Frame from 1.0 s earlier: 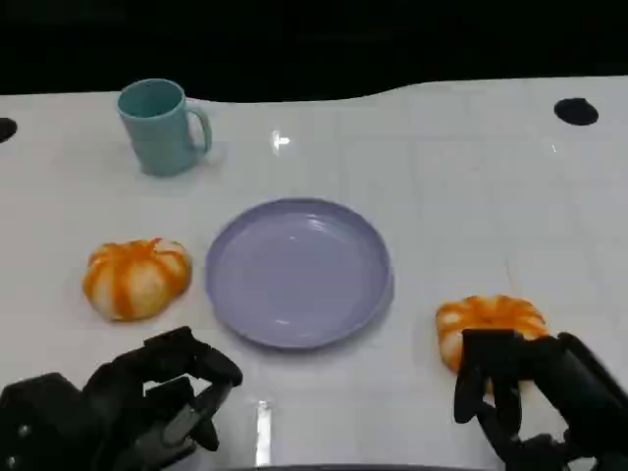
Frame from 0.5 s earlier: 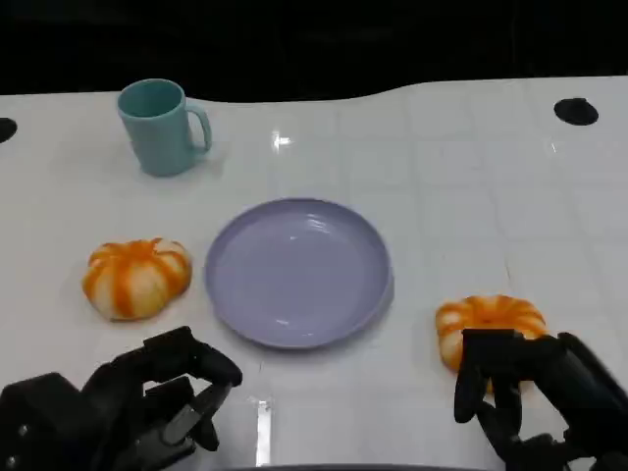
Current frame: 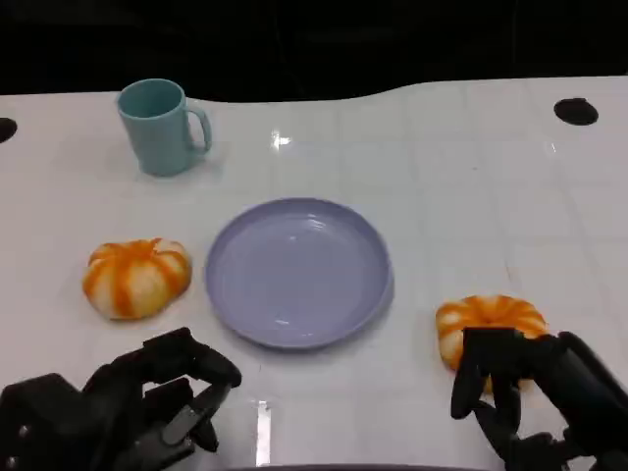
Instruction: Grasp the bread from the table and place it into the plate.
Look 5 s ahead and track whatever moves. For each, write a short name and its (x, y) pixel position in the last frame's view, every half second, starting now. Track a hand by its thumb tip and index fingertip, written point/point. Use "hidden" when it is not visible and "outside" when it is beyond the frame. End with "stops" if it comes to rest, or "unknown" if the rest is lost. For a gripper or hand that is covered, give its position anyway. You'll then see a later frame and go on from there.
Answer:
orange striped bread: (493, 342) (493, 342) (493, 342) (493, 342) (485, 330) (465, 300) (430, 268) (355, 251) (310, 253) (295, 268) (286, 283)
hand on the left: (226, 385)/(237, 380) (224, 384)/(235, 379) (231, 385)/(243, 380) (237, 382)/(248, 376) (242, 379)/(253, 374) (244, 380)/(255, 374) (246, 380)/(257, 374) (247, 379)/(259, 374) (252, 381)/(264, 376) (255, 385)/(267, 380) (255, 389)/(268, 384)
hand on the right: (476, 404)/(458, 413) (476, 371)/(442, 314) (511, 398)/(461, 289) (512, 396)/(466, 293) (494, 376)/(460, 291) (469, 344)/(445, 277) (433, 314)/(416, 255) (364, 295)/(342, 237) (324, 289)/(297, 227) (336, 306)/(305, 243) (370, 333)/(335, 271)

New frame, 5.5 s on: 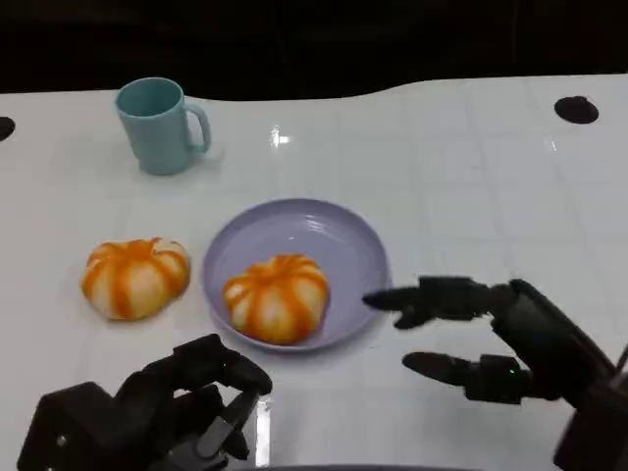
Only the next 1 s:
hand on the left: (255, 393)/(268, 388) (247, 395)/(262, 390) (240, 397)/(257, 391)
hand on the right: (404, 360)/(364, 299) (446, 396)/(421, 381) (473, 413)/(453, 416)

